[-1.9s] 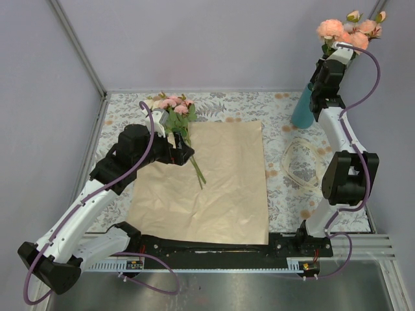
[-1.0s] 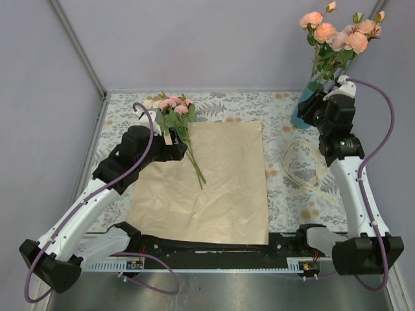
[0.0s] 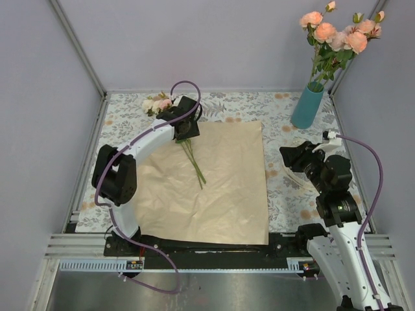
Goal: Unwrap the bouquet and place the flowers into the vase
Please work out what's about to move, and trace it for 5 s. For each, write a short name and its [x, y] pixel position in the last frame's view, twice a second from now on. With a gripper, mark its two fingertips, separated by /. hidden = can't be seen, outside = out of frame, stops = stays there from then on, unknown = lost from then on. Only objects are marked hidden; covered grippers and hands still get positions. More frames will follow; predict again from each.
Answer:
pink rose stem with pink bud: [186, 127] [186, 127] [186, 127] [187, 125] [189, 114] [196, 112] [206, 116] [215, 121] [224, 125] [255, 107] [289, 85]
robot's left gripper: [186, 136]/[194, 134] [187, 142]/[193, 140] [187, 145]/[191, 144] [189, 144]/[189, 144] [190, 129]/[191, 129] [190, 136]/[190, 136] [197, 127]/[197, 127] [207, 148]/[207, 148] [212, 154]/[212, 154] [210, 154]/[210, 155] [194, 152]/[207, 162]
robot's right gripper: [280, 148]/[286, 148] [281, 148]/[287, 149] [281, 149]/[287, 150] [281, 150]/[288, 150] [280, 150]/[287, 151] [276, 148]/[283, 150] [265, 144]/[271, 146] [242, 143]/[247, 143] [217, 135]/[224, 135] [210, 129]/[210, 129] [245, 105]/[245, 105]

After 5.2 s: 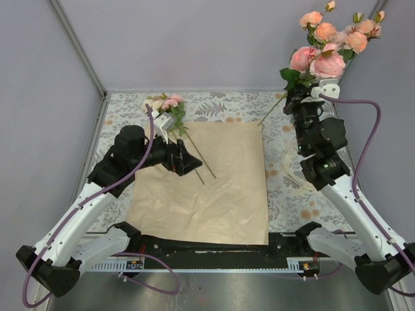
pink rose stem with pink bud: [306, 75] [354, 44] [354, 31] [348, 28] [341, 40] [326, 54] [316, 59] stops
robot's left gripper: [187, 152]/[202, 162] [185, 151]/[201, 160] [182, 151]/[199, 159] [181, 150]/[198, 159] [180, 149]/[197, 157] [177, 147]/[195, 155] [169, 145]/[190, 148] [170, 146]/[183, 141] [186, 136]/[194, 131] [189, 144]/[196, 140] [193, 144]/[194, 143]
robot's right gripper: [292, 79]/[292, 79] [349, 49]/[349, 49] [350, 34]/[350, 34] [346, 26]/[346, 26] [335, 48]/[335, 48] [319, 66]/[334, 69] [322, 80]/[338, 85] [298, 126]/[308, 129] [290, 139]/[299, 141] stops

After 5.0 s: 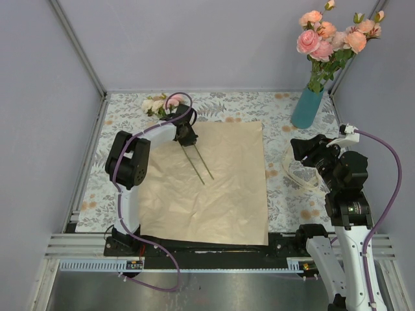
pink rose stem with green bud: [183, 124] [186, 109] [195, 92] [211, 103] [224, 110] [232, 106] [277, 82] [323, 58] [368, 38] [370, 29] [363, 30]
robot's left gripper: [193, 143]/[194, 143] [193, 131]/[193, 131] [196, 120]/[196, 120] [206, 142]/[206, 142] [209, 151]/[209, 151] [209, 151]/[209, 151] [202, 147]/[215, 153] [196, 145]/[211, 151] [194, 144]/[210, 150] stops
robot's right gripper: [292, 139]/[300, 141] [291, 139]/[300, 141] [280, 138]/[287, 139] [246, 138]/[252, 137] [213, 131]/[219, 130] [210, 124]/[212, 124] [233, 111]/[233, 111] [300, 78]/[300, 78] [362, 50]/[362, 50] [366, 35]/[366, 35] [356, 34]/[356, 34]

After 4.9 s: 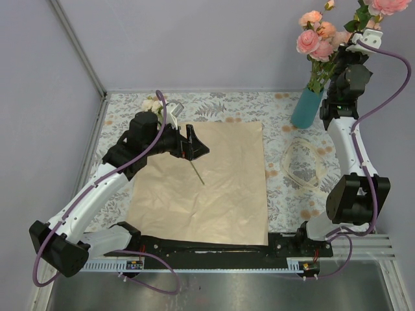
pink rose stem with green bud: [363, 31] [361, 25] [355, 29] [347, 40] [346, 56] [346, 64] stops
cream white rose stem: [169, 126] [169, 126] [169, 126] [169, 126] [169, 126] [169, 126] [169, 126] [169, 126] [169, 126] [172, 112] [175, 92]
robot's left gripper: [193, 144]/[209, 149] [193, 144]/[209, 149] [192, 144]/[208, 149] [192, 144]/[208, 149] [190, 142]/[207, 147] [174, 139]/[195, 136] [160, 136]/[177, 126] [170, 140]/[181, 135] [174, 145]/[180, 142] [177, 140]/[177, 140] [179, 118]/[179, 118]
robot's right gripper: [356, 34]/[356, 34] [356, 27]/[356, 27] [354, 29]/[354, 29] [334, 55]/[335, 55] [330, 66]/[344, 70] [322, 83]/[334, 88] [290, 133]/[298, 135] [282, 143]/[289, 144] [282, 144]/[290, 144] [282, 143]/[289, 144] [277, 141]/[284, 142]

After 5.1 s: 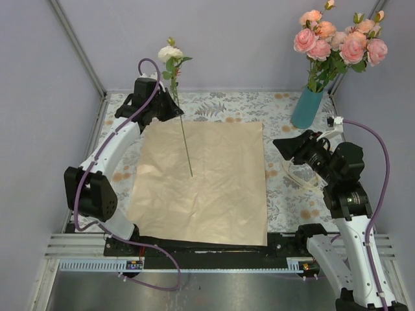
cream white rose stem: [176, 87] [202, 107] [219, 123] [240, 105] [260, 86] [292, 67] [339, 47] [375, 30] [369, 28] [356, 34] [343, 46]
robot's left gripper: [182, 113]/[182, 113] [203, 143]/[203, 143] [209, 155]/[209, 155] [208, 155]/[208, 155] [198, 152]/[213, 157] [195, 151]/[211, 155] [189, 146]/[206, 150] [187, 145]/[204, 149] [185, 145]/[203, 148] stops
robot's right gripper: [274, 140]/[280, 140] [245, 137]/[251, 138] [212, 134]/[219, 134] [208, 130]/[212, 131] [217, 119]/[217, 119] [284, 83]/[284, 83] [355, 56]/[355, 56] [366, 37]/[366, 37] [358, 31]/[358, 31] [345, 44]/[345, 44] [328, 64]/[331, 64]

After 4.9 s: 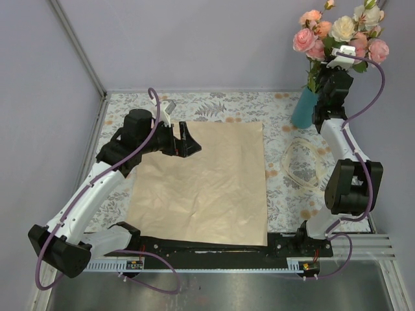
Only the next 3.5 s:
cream white rose stem: [344, 44] [339, 53] [337, 56] [336, 58] [336, 57] [335, 60] stops
robot's left gripper: [183, 143]/[201, 147] [185, 144]/[201, 148] [185, 143]/[202, 146] [185, 143]/[201, 146] [184, 142]/[201, 146] [183, 141]/[200, 145] [175, 137]/[194, 141] [176, 138]/[194, 143]
robot's right gripper: [329, 62]/[331, 62] [322, 67]/[336, 70] [336, 49]/[357, 55] [350, 22]/[371, 30] [340, 42]/[352, 47] [335, 44]/[362, 52] [311, 93]/[336, 100] [277, 152]/[293, 156]

